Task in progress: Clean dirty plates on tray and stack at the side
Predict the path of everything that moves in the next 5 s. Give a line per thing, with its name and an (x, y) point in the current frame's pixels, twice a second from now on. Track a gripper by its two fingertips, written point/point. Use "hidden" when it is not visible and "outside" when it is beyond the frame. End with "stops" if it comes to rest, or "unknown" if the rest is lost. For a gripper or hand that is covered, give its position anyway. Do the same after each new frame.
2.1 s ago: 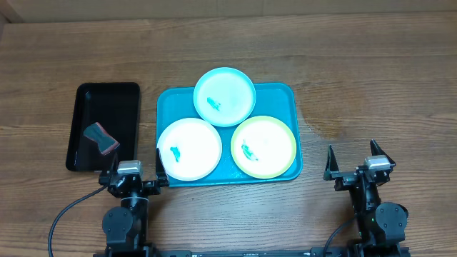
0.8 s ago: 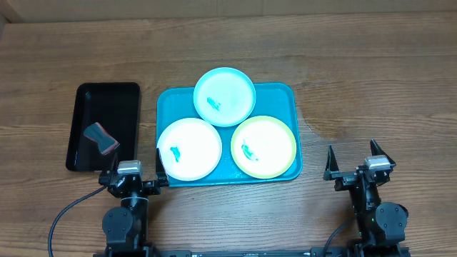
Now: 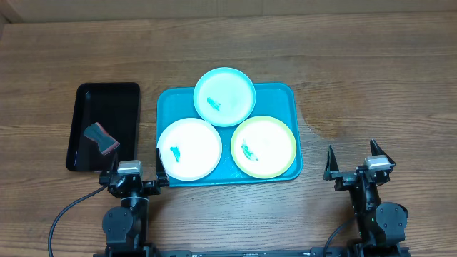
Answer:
robot's left gripper: (117, 153)/(156, 150) (117, 153)/(156, 150) (131, 143)/(172, 161) (105, 116)/(155, 123) (96, 87)/(135, 74) (88, 120)/(117, 98) (87, 143)/(112, 120) (96, 153)/(119, 131) (106, 141)/(107, 140) (89, 141)/(112, 119) (95, 128)/(96, 128)

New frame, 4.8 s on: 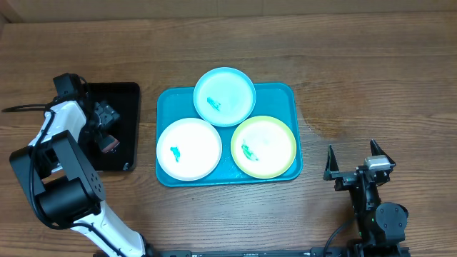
green and pink sponge: (102, 137) (103, 138) (103, 137) (100, 132) (88, 108) (94, 114) (111, 125) (109, 113) (175, 123) (197, 145) (198, 150)
robot's left gripper: (86, 137)/(107, 117) (89, 141)/(106, 126) (97, 142)/(106, 133) (94, 128)/(94, 128) (82, 99)/(82, 99) (100, 123)/(100, 123) (104, 115)/(104, 115) (104, 111)/(104, 111) (183, 123)/(184, 123) (191, 149)/(203, 146) (183, 106)/(206, 101)

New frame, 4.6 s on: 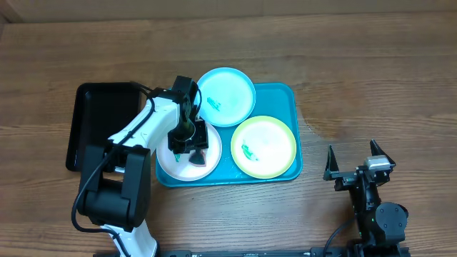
robot's left gripper: (188, 149)/(204, 146) (171, 98)/(206, 91) (157, 101)/(193, 93) (156, 103)/(192, 95) (159, 104)/(194, 95) (143, 109)/(178, 96) (141, 109)/(175, 96) (140, 109)/(175, 97) (152, 116)/(177, 109) (182, 137)/(192, 135) (194, 144)/(203, 143)
robot's right gripper: (327, 148)/(367, 138) (327, 148)/(367, 138) (312, 156)/(353, 135) (342, 142)/(396, 111) (286, 95)/(315, 73) (222, 103)/(239, 93) (211, 136)/(225, 129) (217, 145)/(227, 140) (221, 149)/(224, 148) stops

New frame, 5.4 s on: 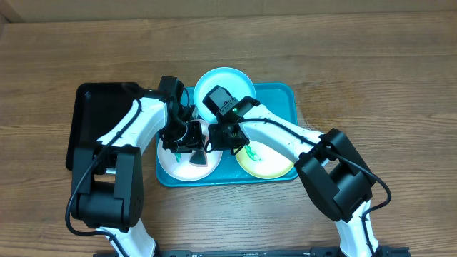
green and pink sponge: (198, 150) (198, 150) (195, 150) (190, 145) (183, 135) (189, 142) (172, 145) (181, 146) (183, 147) (179, 145) (184, 144)
robot's left gripper: (190, 149)/(201, 147) (193, 148)/(202, 147) (194, 149)/(195, 149) (167, 152)/(167, 152) (172, 132)/(172, 132) (188, 142)/(188, 142) (159, 148)/(159, 148) (191, 135)/(191, 135) (173, 155)/(173, 155) (183, 133)/(183, 132) (189, 151)/(190, 151)

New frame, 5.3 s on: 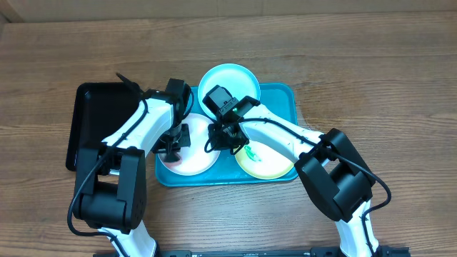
green and pink sponge: (171, 151) (179, 153) (181, 152) (140, 130) (107, 120) (115, 128) stops
white plate: (189, 144) (189, 144) (189, 144) (189, 145) (189, 146) (189, 148) (184, 146) (181, 125) (184, 122) (186, 132) (189, 137)
robot's left gripper: (168, 148)/(168, 148) (195, 136)/(195, 136) (171, 153)/(172, 153) (150, 117)/(150, 116) (94, 120)/(94, 120) (105, 126)/(114, 116) (79, 113)/(96, 94) (72, 115)/(96, 89) stops
robot's right gripper: (219, 146)/(221, 145) (219, 146)/(221, 145) (219, 146)/(221, 146) (220, 146)/(221, 146) (220, 146)/(221, 146) (220, 146)/(220, 146) (218, 143)/(218, 143) (209, 109)/(209, 109) (207, 99)/(207, 99) (212, 111)/(212, 111) (216, 133)/(216, 133)

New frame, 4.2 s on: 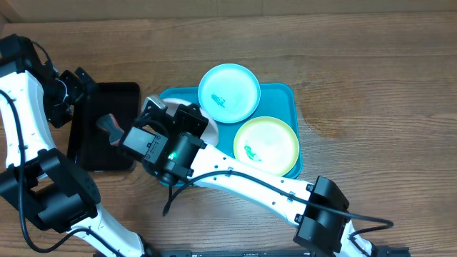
green and pink sponge: (113, 129) (113, 129) (113, 129) (113, 129) (115, 130) (116, 130) (116, 130) (115, 127) (110, 118) (106, 110) (163, 120)
white plate: (185, 128) (187, 134) (190, 140) stops
robot's left gripper: (72, 115)/(96, 89) (72, 115)/(96, 89) (75, 119)/(99, 92) (87, 126)/(103, 109) (106, 135)/(117, 123) (106, 133)/(115, 124) (104, 131)/(113, 123) (111, 131)/(111, 130) (100, 115)/(100, 115) (101, 108)/(101, 108) (163, 113)/(163, 113)
robot's right gripper: (198, 110)/(198, 110) (222, 108)/(222, 108) (218, 138)/(218, 137) stops

